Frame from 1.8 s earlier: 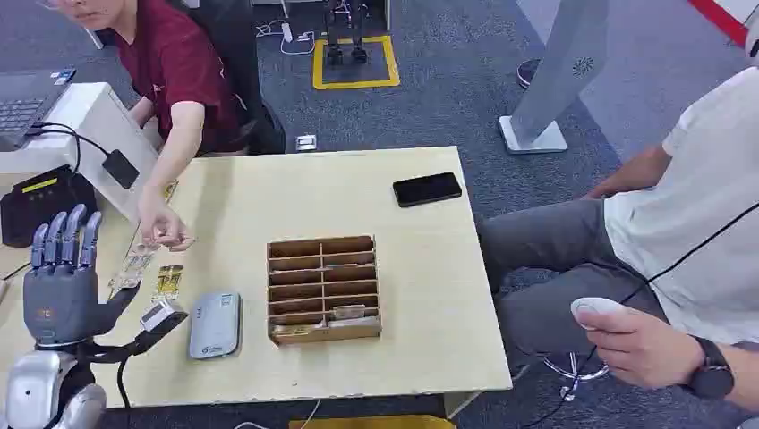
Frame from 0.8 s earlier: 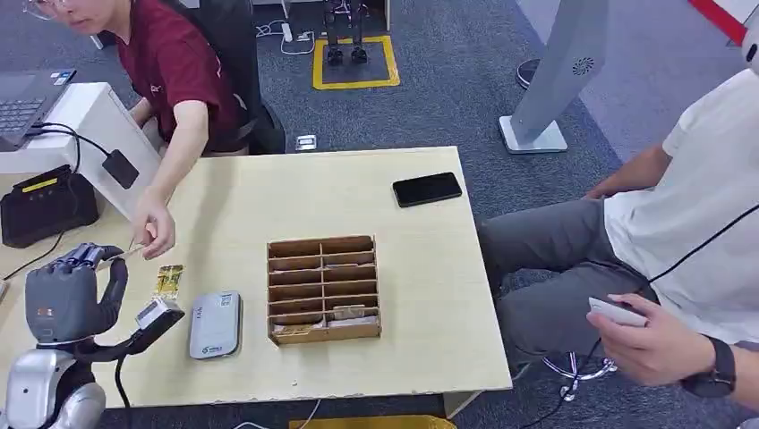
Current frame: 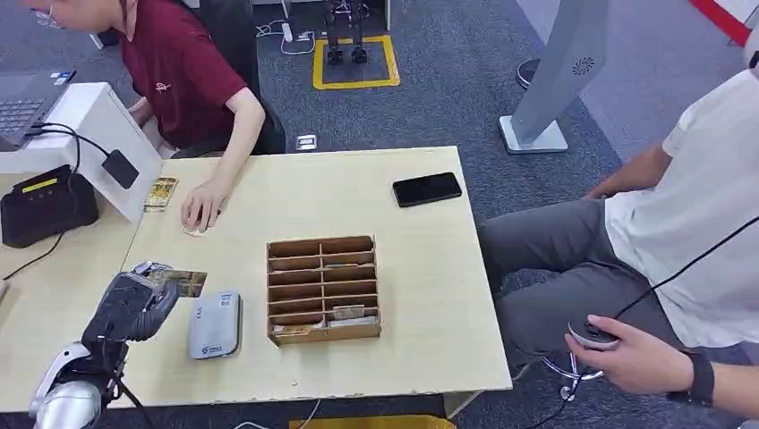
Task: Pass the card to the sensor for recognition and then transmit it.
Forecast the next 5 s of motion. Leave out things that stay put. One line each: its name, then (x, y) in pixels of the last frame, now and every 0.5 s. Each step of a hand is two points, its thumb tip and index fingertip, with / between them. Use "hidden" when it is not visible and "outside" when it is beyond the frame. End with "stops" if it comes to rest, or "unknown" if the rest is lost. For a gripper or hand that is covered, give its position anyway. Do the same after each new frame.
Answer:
gold patterned card: (178, 282) (180, 307) (191, 318) (195, 322) (197, 320) (199, 317) (166, 235) (145, 193) (129, 167) (113, 140) (128, 158)
yellow patterned card: (198, 220) (160, 190) (160, 193) (160, 193) (160, 193) (160, 193) (160, 193) (160, 193) (160, 193) (160, 193) hidden
white VR controller: (601, 341) (585, 334) (576, 330) (567, 335) (565, 335) (616, 278) (597, 235) (569, 229) (544, 230) (518, 231) (577, 237)
robot hand: (172, 284)/(164, 269) (177, 311)/(163, 294) (191, 317)/(174, 303) (197, 322)/(180, 306) (198, 321)/(184, 303) (199, 320)/(188, 302) (164, 237)/(149, 225) (144, 197)/(131, 185) (129, 172)/(122, 158) (115, 147)/(113, 132) (156, 211)/(153, 170)
right-side hand of person in red: (184, 222)/(192, 228) (164, 180)/(163, 193) (162, 152)/(160, 161) (131, 104)/(126, 111) (129, 96)/(122, 105) (130, 97)/(123, 106) (133, 98)/(124, 106) (131, 108)/(123, 116) (127, 120)/(121, 130) (123, 133)/(120, 143) (126, 119)/(120, 130)
left-side hand of person in red: outside outside outside (119, 87)/(114, 95) (123, 83)/(118, 94) (127, 81)/(119, 93) (130, 80)/(120, 91) (129, 87)/(123, 97) (127, 97)/(125, 107) (125, 107)/(127, 116) (127, 98)/(125, 108)
operator's hand with wristwatch: (589, 319)/(566, 337) (573, 313)/(553, 329) (563, 308)/(545, 324) (553, 315)/(537, 333) (551, 313)/(534, 333) (609, 246)/(571, 265) (592, 211)/(554, 220) (563, 209)/(529, 214) (536, 212)/(505, 215) (510, 214)/(482, 216) (567, 218)/(540, 218)

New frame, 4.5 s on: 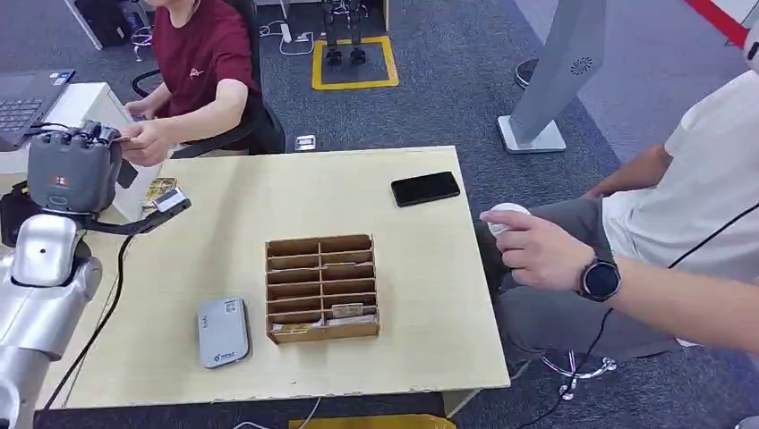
gold patterned card: (113, 140) (128, 158) (143, 175) (158, 193) stops
white VR controller: (518, 231) (577, 237) (635, 243) (694, 249) (664, 255) (634, 261) (627, 263) (625, 265) (624, 267) (624, 267) (696, 224)
robot hand: (115, 147)/(113, 132) (156, 211)/(153, 170) (197, 274)/(193, 209) (238, 338)/(234, 248) (256, 343)/(259, 264) (273, 349)/(285, 280) (277, 354)/(293, 288) (279, 359)/(295, 293) (280, 364)/(298, 297) (281, 352)/(288, 319) (280, 346)/(284, 329)
right-side hand of person in red: (123, 133)/(120, 143) (126, 119)/(120, 130) (128, 106)/(121, 117) (130, 92)/(121, 104) (136, 94)/(123, 104) (142, 95)/(124, 104) (144, 96)/(125, 105) (144, 97)/(125, 107) stops
left-side hand of person in red: (125, 107)/(127, 116) (127, 98)/(125, 108) (130, 88)/(123, 100) (133, 79)/(121, 91) (136, 80)/(122, 91) (138, 80)/(122, 91) (138, 81)/(122, 92) (136, 82)/(122, 94) (135, 83)/(122, 95) (130, 88)/(122, 97) (128, 89)/(122, 98)
operator's hand with wristwatch: (510, 214)/(482, 216) (567, 218)/(540, 218) (625, 222)/(598, 220) (682, 225)/(657, 222) (655, 234)/(631, 232) (629, 243)/(604, 242) (623, 247)/(598, 247) (621, 249)/(597, 251) (620, 251)/(596, 254) (620, 253)/(596, 255) (694, 202)/(668, 206)

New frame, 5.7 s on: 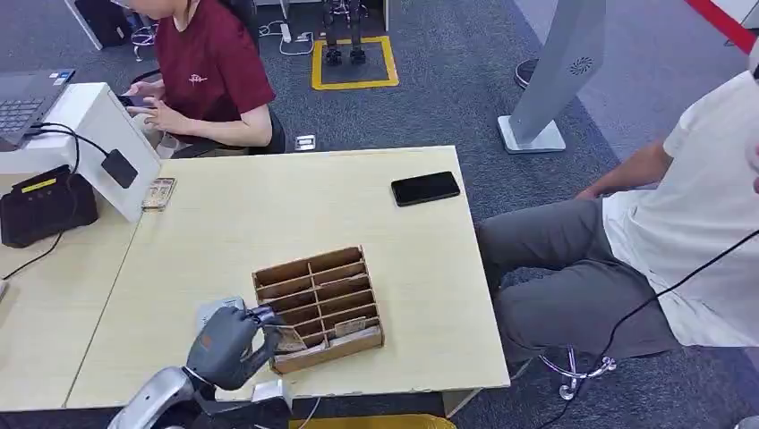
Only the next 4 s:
gold patterned card: (283, 338) (205, 262) (127, 186) (89, 145) (114, 159) (138, 178) (153, 190) (155, 192) (160, 192)
white VR controller: hidden hidden hidden (536, 297) (564, 321) hidden hidden hidden (678, 416)
robot hand: (274, 332)/(273, 315) (200, 261)/(195, 242) (126, 190)/(118, 169) (91, 152)/(81, 131) (112, 164)/(106, 146) (128, 182)/(111, 129) (123, 197)/(95, 121) (38, 314)/(18, 277) outside
right-side hand of person in red: (145, 100)/(127, 109) (133, 101)/(125, 120) (122, 103)/(123, 131) (122, 116)/(126, 144) (138, 144)/(135, 161) (150, 163)/(146, 175) (156, 172)/(151, 184) (247, 241)/(232, 249) (286, 247)/(274, 256)
left-side hand of person in red: (130, 88)/(123, 97) (126, 94)/(124, 105) (122, 100)/(125, 113) (121, 105)/(127, 119) (124, 108)/(130, 123) (126, 109)/(133, 125) (124, 110)/(132, 126) (120, 108)/(129, 126) (125, 105)/(129, 120)
operator's hand with wristwatch: (757, 149)/(754, 152) (666, 197)/(654, 204) (574, 244)/(554, 257) (530, 280)/(504, 296) (560, 300)/(529, 315) outside outside outside (669, 410)/(681, 427)

